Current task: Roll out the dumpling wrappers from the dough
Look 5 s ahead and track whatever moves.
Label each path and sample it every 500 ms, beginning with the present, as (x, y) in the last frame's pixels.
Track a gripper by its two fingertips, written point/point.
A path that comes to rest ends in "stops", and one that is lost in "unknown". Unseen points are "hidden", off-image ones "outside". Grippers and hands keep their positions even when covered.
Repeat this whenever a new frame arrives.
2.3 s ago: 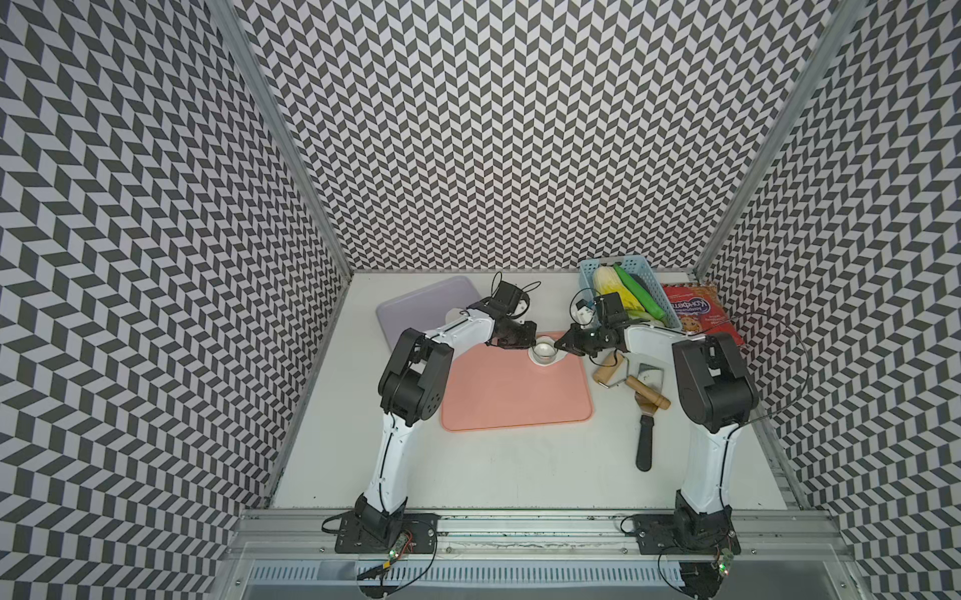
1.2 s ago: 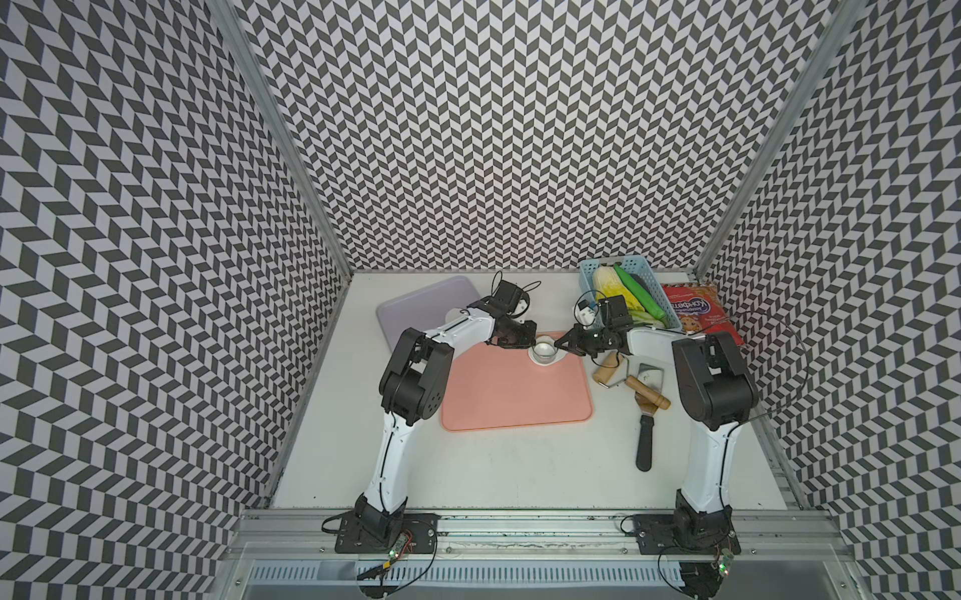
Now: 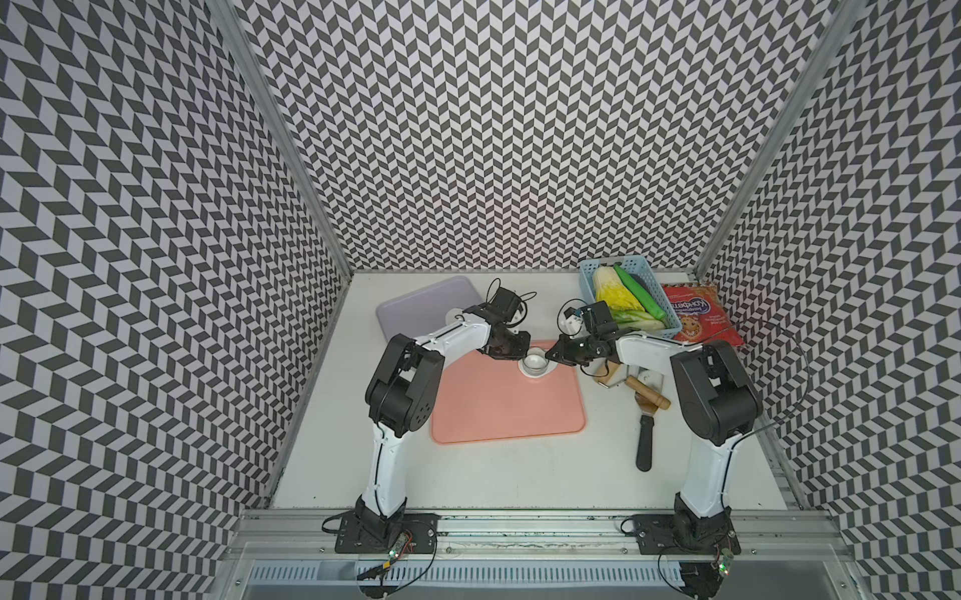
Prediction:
metal ring cutter: (535, 360) (530, 374) (526, 379) (526, 379) (526, 379) (522, 378) stops
white dough sheet trimming: (538, 364) (532, 378) (527, 382) stops
round dumpling wrapper: (535, 363) (530, 376) (526, 382) (526, 382) (526, 382) (522, 381) stops
robot's left gripper: (524, 355)/(524, 355) (518, 367)/(519, 367) (513, 374)/(514, 374) (514, 375)/(514, 375) (514, 374)/(514, 374) (510, 372)/(510, 372) stops
robot's right gripper: (545, 358)/(546, 358) (540, 370)/(540, 371) (536, 377)/(537, 377) (537, 377)/(538, 378) (537, 376)/(537, 376) (533, 374)/(537, 376) (549, 382)/(556, 386) (545, 384)/(551, 389) (541, 387)/(547, 392) (533, 380)/(538, 385) (531, 375)/(534, 380)

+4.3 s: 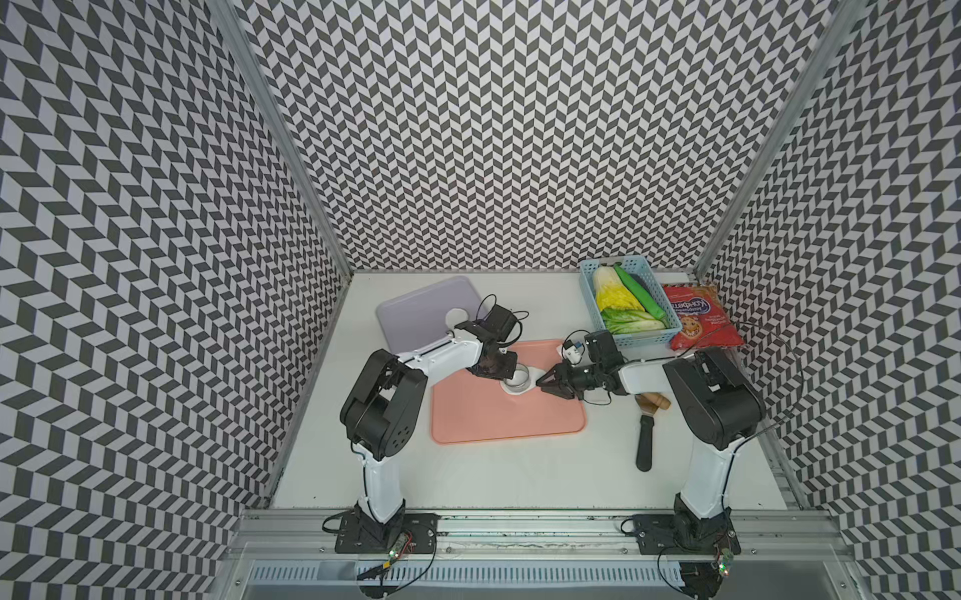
robot's left gripper: (504, 374)/(505, 374) (504, 373)/(505, 373) (505, 372)/(505, 372) (504, 373)/(504, 373) (500, 372)/(501, 372) (500, 373)/(500, 373) (501, 370)/(504, 371) (494, 361)/(503, 362) (487, 346)/(505, 341) (504, 356)/(521, 351) (512, 361)/(522, 358)
robot's right gripper: (535, 384)/(540, 389) (532, 376)/(536, 382) (530, 373)/(532, 377) (530, 374)/(530, 374) (533, 366)/(533, 367) (532, 364)/(532, 364) (520, 359)/(520, 360) (514, 363)/(514, 363) stops

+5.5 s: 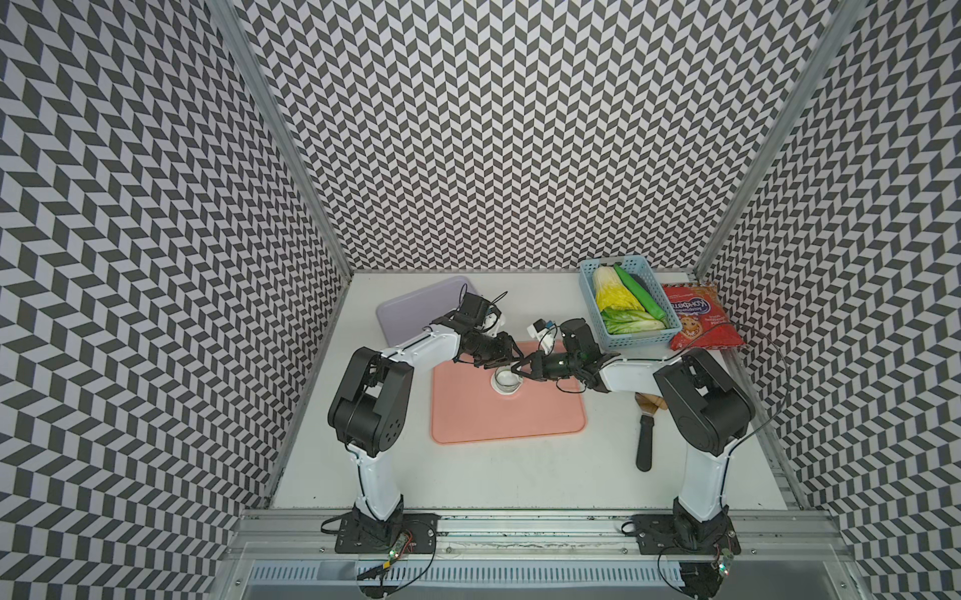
metal ring cutter: (508, 379) (508, 379) (508, 379) (508, 379) (508, 379) (504, 378) (507, 377) (512, 373) (522, 368) stops
white dough sheet trimming: (510, 375) (510, 376) (509, 377) (509, 378) (509, 378) (507, 377) (506, 377) (503, 378) (492, 377) (480, 374) (469, 371)
round dumpling wrapper: (508, 381) (508, 381) (508, 381) (508, 381) (508, 381) (504, 381) (507, 380) (512, 376) (522, 371) stops
robot's left gripper: (512, 361)/(524, 357) (518, 361)/(518, 361) (516, 362)/(516, 362) (513, 365)/(513, 365) (513, 364)/(513, 364) (509, 364)/(509, 364) (500, 362)/(500, 362) (487, 367)/(488, 367) (471, 373)/(472, 372) (455, 361)/(455, 361) (453, 352)/(453, 352)
robot's right gripper: (511, 370)/(511, 370) (509, 370)/(511, 370) (515, 368)/(520, 369) (519, 367)/(524, 368) (516, 372)/(521, 373) (516, 372)/(517, 372) (520, 372)/(521, 372) (526, 368)/(526, 368) (534, 364)/(535, 364) stops

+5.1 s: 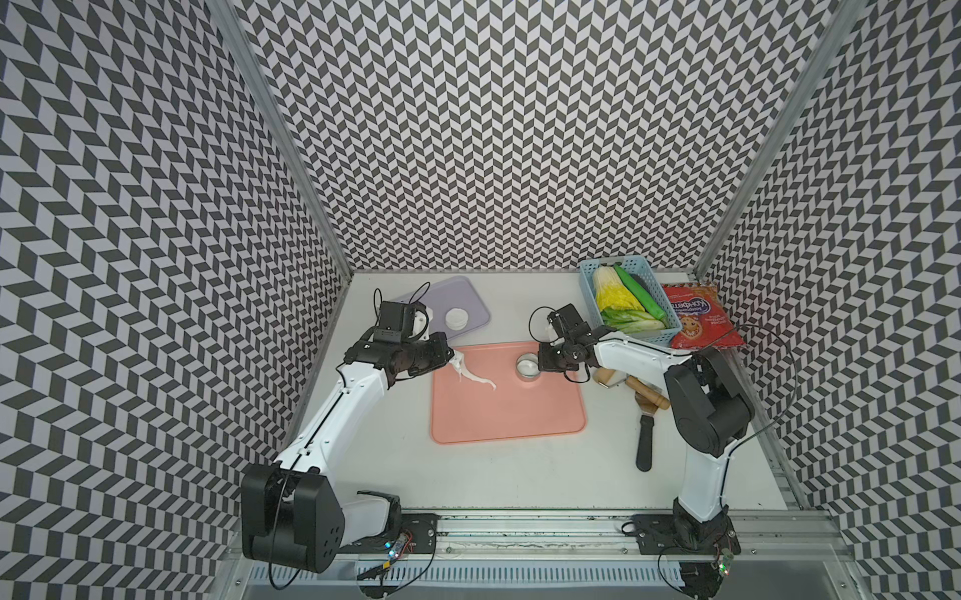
white dough sheet trimming: (467, 371) (461, 382) (461, 381) (460, 384) (458, 384) (456, 384) (454, 382) (451, 383) (453, 384) stops
robot's left gripper: (453, 352)/(453, 352) (451, 377)/(478, 367) (451, 371)/(477, 355) (458, 374)/(479, 351) (461, 373)/(477, 347) (463, 372)/(476, 345) (452, 376)/(467, 348) (446, 373)/(463, 346) stops
robot's right gripper: (540, 363)/(541, 363) (535, 363)/(541, 364) (513, 350)/(538, 351) (477, 376)/(495, 367) (460, 383)/(481, 374) (447, 377)/(471, 370) (454, 373)/(480, 366) (456, 379)/(481, 371) (440, 379)/(462, 368) (445, 381)/(469, 371) (459, 379)/(484, 369)

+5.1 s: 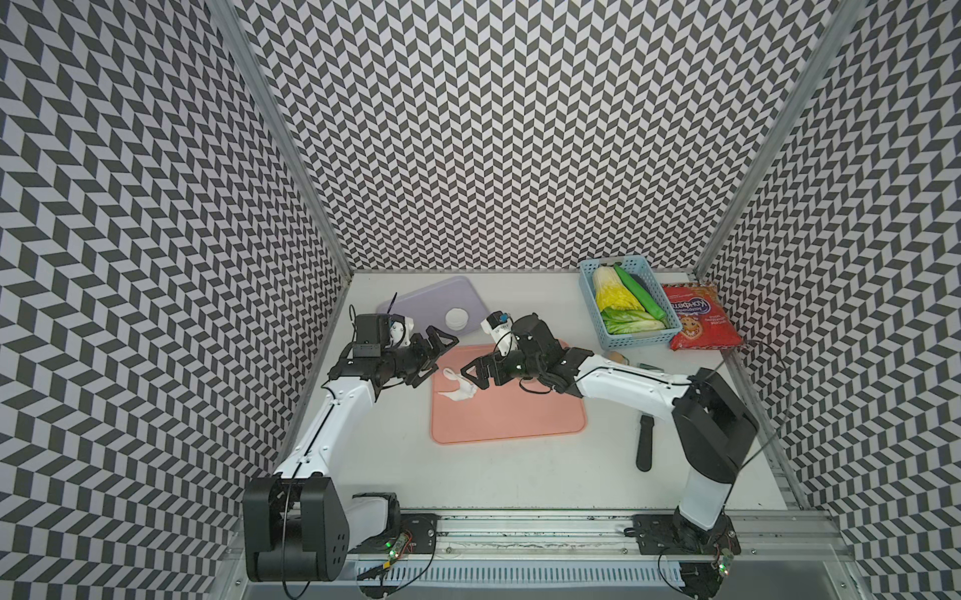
metal ring cutter: hidden hidden (527, 367) (530, 367) (535, 366) (521, 367) (520, 366) (522, 356) (535, 321) (545, 318) (546, 320)
robot's left gripper: (438, 364)/(457, 340) (436, 348)/(459, 332) (454, 349)/(480, 337) (454, 350)/(481, 339) (454, 352)/(481, 341) (481, 355)/(498, 349) (514, 355)/(521, 354) (494, 351)/(510, 348) (463, 355)/(482, 350) (460, 362)/(478, 357) (460, 362)/(479, 356)
robot's right gripper: (462, 371)/(487, 359) (526, 351)/(545, 354) (537, 360)/(548, 360) (536, 365)/(542, 365) (541, 366)/(543, 366) (528, 366)/(530, 365) (528, 366)/(529, 366) (531, 350)/(533, 350) (545, 316)/(547, 316) (555, 317)/(558, 318) (553, 314)/(560, 314)

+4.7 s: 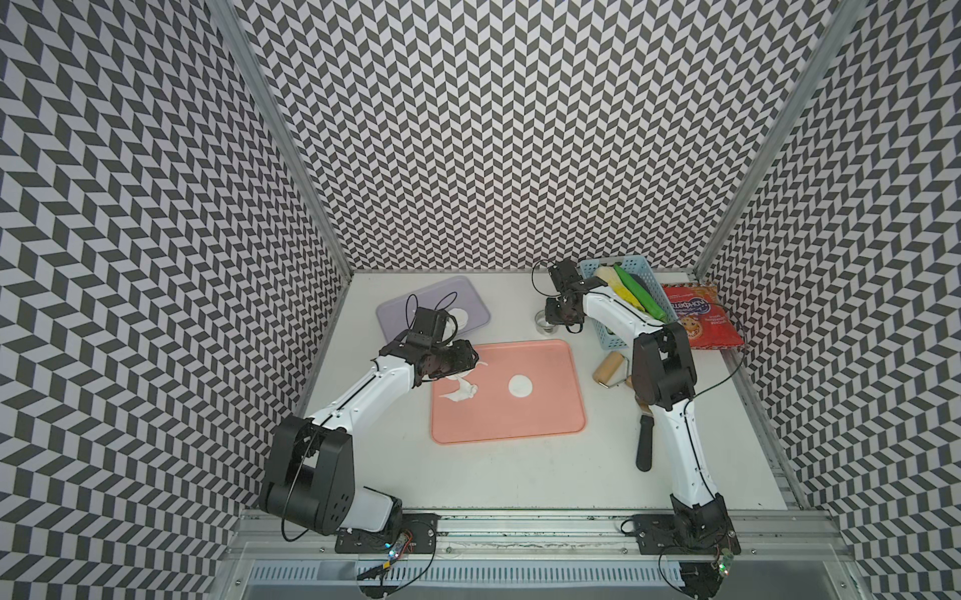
wooden dough roller: (628, 381) (628, 381) (628, 381) (628, 381) (628, 381) (627, 382) (626, 382) (625, 384) (611, 377) (606, 374) (616, 376)
black-handled metal spatula: (647, 417) (647, 417) (647, 417) (647, 417) (647, 417) (644, 415) (638, 411) (634, 412) (620, 417) (615, 424) (632, 428)
robot's left gripper: (460, 362)/(478, 357) (455, 359)/(479, 352) (442, 334)/(475, 324) (458, 333)/(484, 324) (461, 355)/(487, 349) (463, 368)/(488, 363) (465, 371)/(490, 366) (465, 371)/(490, 366) stops
robot's right gripper: (554, 317)/(559, 318) (559, 312)/(568, 312) (603, 288)/(628, 305) (618, 319)/(638, 335) (631, 400)/(660, 421) (626, 418)/(650, 433) (625, 417)/(640, 424) (623, 419)/(634, 425) (605, 424)/(615, 431) (599, 430)/(609, 437) (621, 434)/(633, 441)

